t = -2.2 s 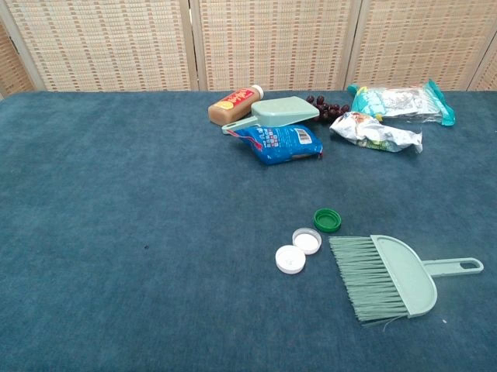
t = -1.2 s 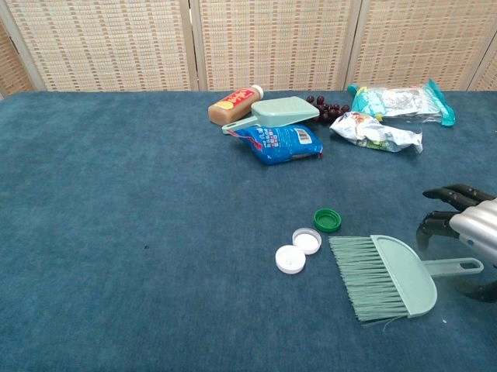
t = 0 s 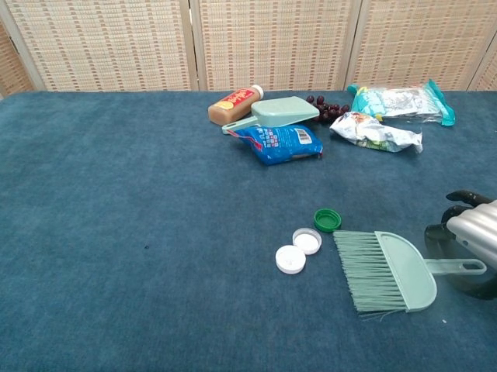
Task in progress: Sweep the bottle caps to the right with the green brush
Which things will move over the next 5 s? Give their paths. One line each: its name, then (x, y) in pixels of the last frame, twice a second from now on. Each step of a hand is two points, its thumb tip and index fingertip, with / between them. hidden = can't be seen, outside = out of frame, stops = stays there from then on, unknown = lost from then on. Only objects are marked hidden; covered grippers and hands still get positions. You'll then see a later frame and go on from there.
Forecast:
green hand brush: (394, 271) (437, 234) (349, 220) (294, 235) (315, 221) (373, 202) (436, 183) (495, 178) (491, 146) (415, 144) (356, 158)
green bottle cap: (327, 220) (327, 220) hidden hidden hidden hidden (338, 184) (338, 184) (338, 184) (338, 184) hidden
plain white bottle cap: (307, 241) (307, 241) (307, 241) hidden hidden hidden (370, 195) stops
white bottle cap with printed code: (290, 259) (290, 259) (290, 259) hidden hidden hidden (404, 205) (448, 204) (448, 204) (448, 204) hidden
five-fingered robot hand: (450, 278)/(437, 257) (495, 236)/(483, 214) (415, 199)/(397, 179) (347, 210)/(330, 194) (362, 198)/(347, 183) (421, 182)/(406, 167) (485, 166)/(471, 150) outside outside (420, 129)/(405, 114) (405, 139)/(391, 124)

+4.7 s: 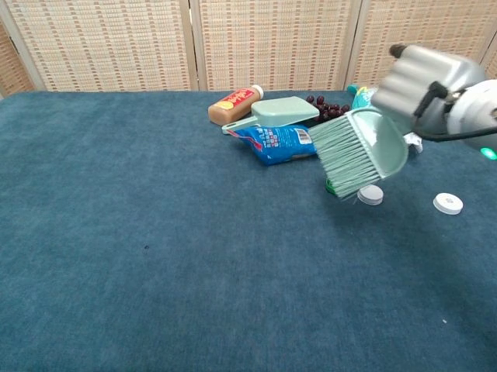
green hand brush: (366, 149) (350, 164) (364, 173) (419, 179) (463, 180) (430, 158) (387, 163) (393, 164) (430, 159) (469, 161) (466, 150)
green bottle cap: (338, 184) hidden hidden hidden hidden (453, 185) hidden hidden (453, 185) hidden hidden
plain white bottle cap: (370, 195) (370, 195) (377, 197) (384, 199) (385, 199) (385, 199) (385, 199) hidden hidden (426, 190) (426, 190)
white bottle cap with printed code: (448, 204) hidden hidden (448, 204) (449, 202) (450, 202) hidden hidden (456, 202) (478, 202) (484, 201)
five-fingered robot hand: (420, 129)/(405, 114) (396, 145)/(382, 130) (405, 153)/(392, 138) (460, 158)/(448, 143) (494, 159)/(492, 144) (480, 136)/(468, 121) (434, 137)/(421, 123) (437, 133)/(424, 121) (471, 127)/(459, 115) (495, 130)/(495, 117) (494, 125)/(492, 111)

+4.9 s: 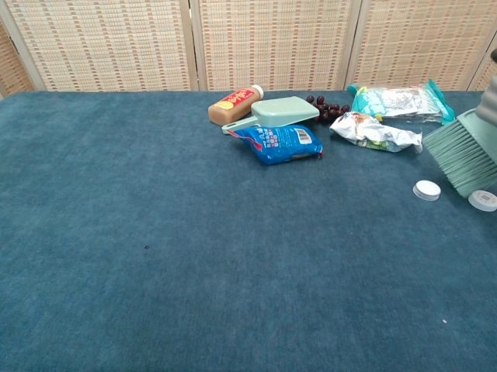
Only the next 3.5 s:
green hand brush: (473, 149) (441, 157) (452, 159) (451, 164) (441, 200) (446, 235) (453, 249) (453, 249)
green bottle cap: hidden (465, 183) hidden (481, 180) hidden hidden (481, 180) (481, 180)
plain white bottle cap: (426, 190) hidden hidden hidden (461, 187) stops
five-fingered robot hand: (495, 124)/(495, 109) (484, 130)/(472, 116) (492, 130)/(485, 116) (495, 139)/(486, 125) (495, 189)/(483, 172) (495, 235)/(472, 203) (495, 252)/(460, 206) outside

